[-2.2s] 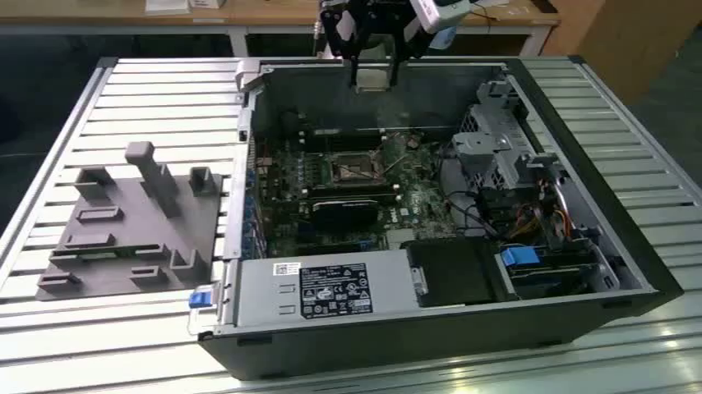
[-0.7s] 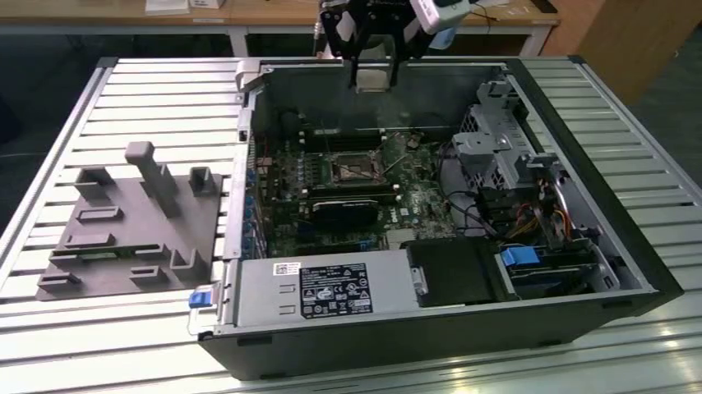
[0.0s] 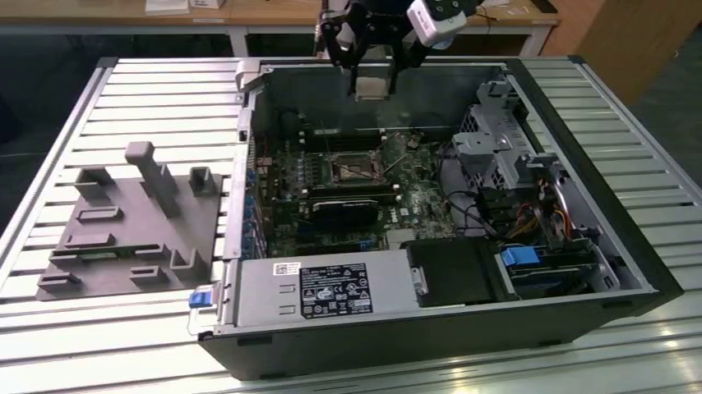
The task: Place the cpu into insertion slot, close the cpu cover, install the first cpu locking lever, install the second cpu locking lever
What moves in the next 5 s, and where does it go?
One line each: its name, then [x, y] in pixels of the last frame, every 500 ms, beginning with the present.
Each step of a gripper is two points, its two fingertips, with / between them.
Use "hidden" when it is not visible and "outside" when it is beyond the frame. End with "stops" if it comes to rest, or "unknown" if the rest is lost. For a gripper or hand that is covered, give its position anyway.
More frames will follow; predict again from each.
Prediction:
silver CPU chip: [371, 89] [370, 94] [369, 99] [369, 104] [368, 109] [367, 113] [366, 118] [364, 124] [363, 129] [363, 133] [362, 136]
gripper: [386, 100]/[355, 100] [385, 105]/[355, 105] [385, 109]/[355, 109] [384, 113]/[354, 113] [383, 118]/[353, 118] [381, 122]/[352, 123] [380, 127]/[351, 127] [378, 131]/[350, 132] [377, 135]/[349, 136] [376, 139]/[348, 140] [375, 143]/[348, 144]

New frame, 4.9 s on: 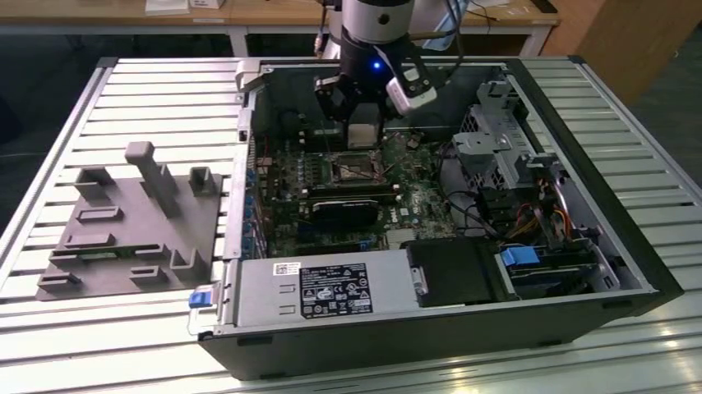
gripper: [376, 142]/[348, 143] [375, 146]/[347, 147] [375, 148]/[347, 149] [375, 150]/[348, 149] [376, 151]/[349, 148] [377, 153]/[350, 148] [378, 154]/[351, 147] [378, 155]/[352, 147] stops

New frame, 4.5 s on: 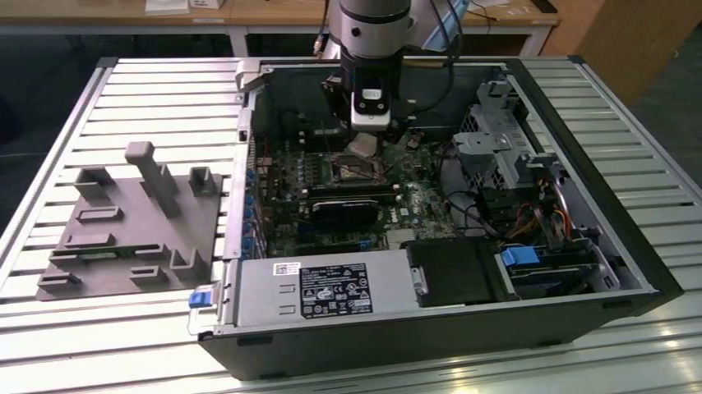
gripper: [379, 158]/[355, 147] [379, 160]/[356, 147] [379, 161]/[358, 147] [378, 163]/[359, 147] [378, 164]/[361, 147] [377, 166]/[362, 148] [377, 167]/[364, 148] [376, 168]/[365, 149] stops

